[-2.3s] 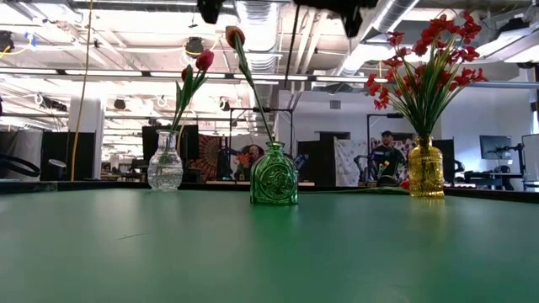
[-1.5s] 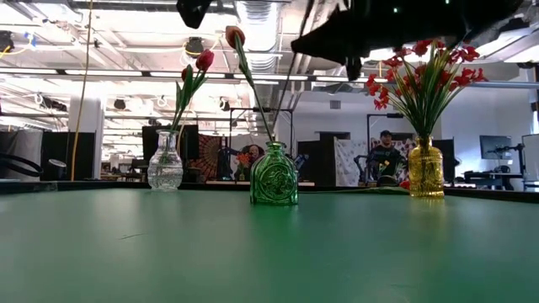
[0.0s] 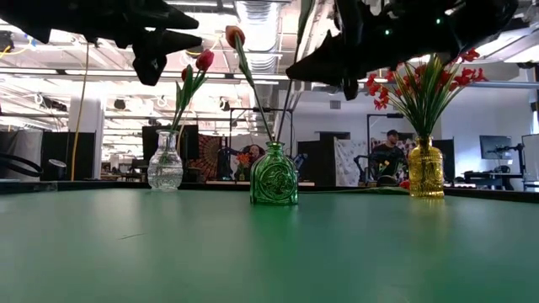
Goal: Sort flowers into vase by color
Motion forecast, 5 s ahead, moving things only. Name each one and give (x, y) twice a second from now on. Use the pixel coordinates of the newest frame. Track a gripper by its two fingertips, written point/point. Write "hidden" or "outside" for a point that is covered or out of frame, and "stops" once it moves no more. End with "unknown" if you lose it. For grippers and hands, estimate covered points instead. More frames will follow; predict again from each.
orange tulip with long leaf: (296, 63) (294, 72) (293, 81) (291, 99) (291, 111) stops
robot's left gripper: (200, 39)/(198, 26) (200, 42)/(198, 30) (201, 44)/(200, 33) (201, 47)/(199, 36) (200, 49)/(199, 39) (199, 53)/(197, 42) (199, 49)/(197, 39) (199, 49)/(197, 38) (195, 61)/(194, 52) (195, 75)/(198, 66) (195, 76)/(198, 67)
robot's right gripper: (290, 71)/(290, 71) (284, 85)/(286, 90) (278, 72)/(282, 96) (282, 79)/(287, 99) (298, 75)/(303, 94) (311, 21)/(312, 49) outside (310, 8)/(321, 17) (345, 55)/(358, 63) (349, 117)/(362, 123) (343, 149)/(353, 153)

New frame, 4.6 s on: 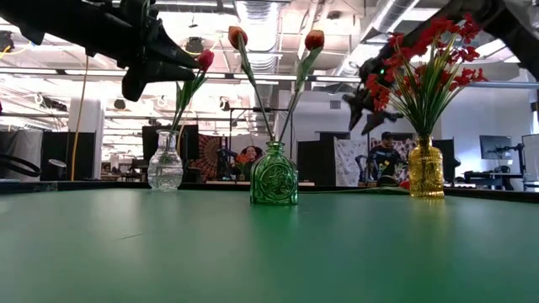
red-orange tulip: (360, 189) (360, 189) (360, 189) (360, 189) (360, 189) (355, 183) (333, 147) (305, 85) (300, 16) hidden hidden
robot's right gripper: (348, 127)/(361, 132) (344, 150)/(353, 154) (351, 164)/(353, 167) (365, 182)/(362, 184) (364, 196)/(358, 194) (358, 192)/(358, 192) (326, 152)/(326, 152) (305, 90)/(305, 90) (293, 3)/(293, 3) outside outside

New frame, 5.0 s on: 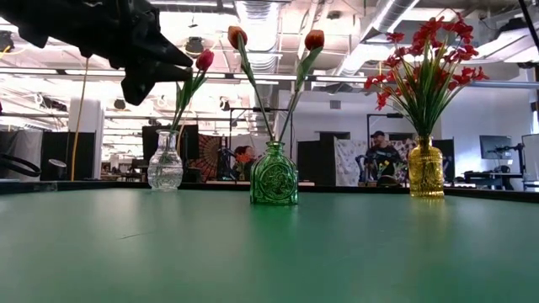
red-orange tulip: hidden hidden (310, 7) (303, 32) (300, 41) (299, 43) (298, 46) (294, 56) (287, 67) (286, 72) (286, 72)
robot's left gripper: (191, 76)/(191, 65) (191, 77)/(192, 66) (191, 78)/(193, 67) (191, 78)/(193, 67) (192, 78)/(193, 67) (192, 78)/(193, 67) (191, 77)/(193, 67) (191, 77)/(193, 66) (190, 77)/(191, 66) (190, 77)/(191, 67) (196, 62)/(196, 50)
robot's right gripper: outside outside (308, 24)/(308, 24) (304, 45)/(303, 45) (297, 53)/(297, 53) (295, 52)/(294, 52) (296, 56)/(296, 55) (292, 70)/(292, 70) (288, 70)/(287, 69) stops

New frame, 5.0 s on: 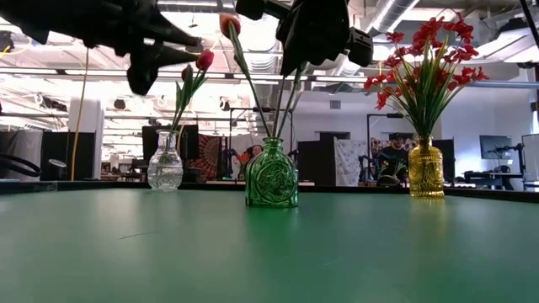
red-orange tulip: (286, 72) (286, 86) (286, 101) (286, 115) stops
robot's left gripper: (196, 62)/(196, 50) (196, 59)/(196, 47) (192, 71)/(192, 60) (194, 76)/(194, 66) (196, 78)/(197, 68) (195, 69)/(194, 59) (177, 22)/(174, 10) (173, 32)/(173, 22) (172, 32)/(171, 22) (161, 49)/(160, 39) (147, 60)/(146, 57)
robot's right gripper: (286, 73)/(285, 73) (289, 74)/(282, 71) (293, 75)/(277, 67) (293, 66)/(273, 52) (331, 52)/(305, 43) outside outside outside (408, 25)/(408, 26) (412, 63)/(412, 63) (416, 89)/(415, 89)

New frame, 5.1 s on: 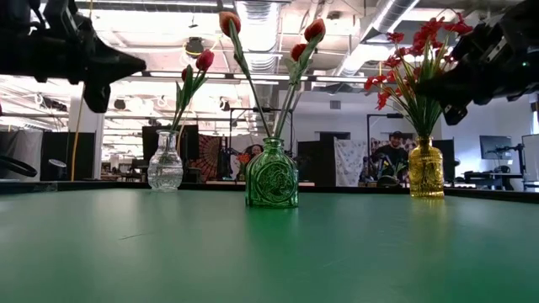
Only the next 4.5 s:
robot's left gripper: (145, 65)/(145, 64) (141, 88)/(141, 88) stops

